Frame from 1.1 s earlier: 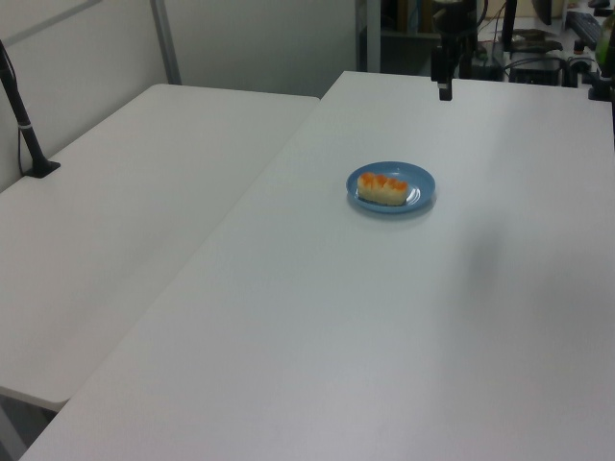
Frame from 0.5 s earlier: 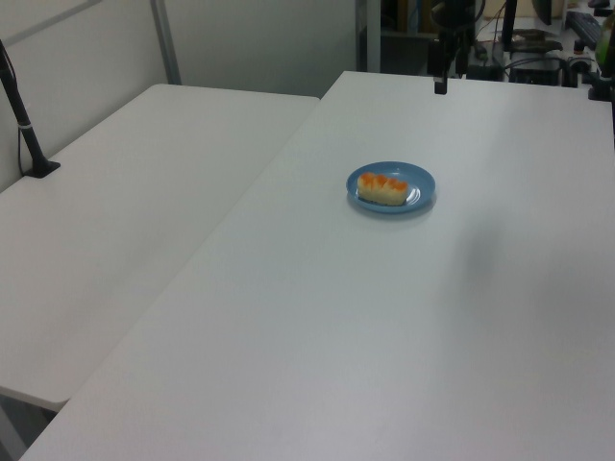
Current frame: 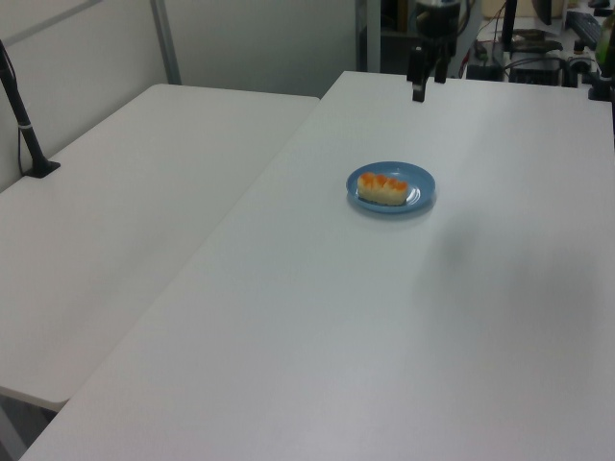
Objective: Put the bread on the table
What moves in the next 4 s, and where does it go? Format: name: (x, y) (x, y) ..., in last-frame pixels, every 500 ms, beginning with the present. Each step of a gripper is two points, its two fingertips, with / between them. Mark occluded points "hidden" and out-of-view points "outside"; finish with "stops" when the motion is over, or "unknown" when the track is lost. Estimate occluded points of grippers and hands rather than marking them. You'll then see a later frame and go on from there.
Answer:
bread loaf with orange top: (382, 189) (382, 189) (382, 189) (389, 175) (451, 131) (512, 128) (527, 133) stops
gripper: (439, 84)/(419, 101) (397, 154)/(376, 171) (392, 176)/(375, 194) (387, 180)/(381, 187) (453, 123)/(449, 131) (522, 124)/(521, 132) (527, 122)/(526, 139) (512, 71)/(504, 90) (480, 62)/(468, 82)

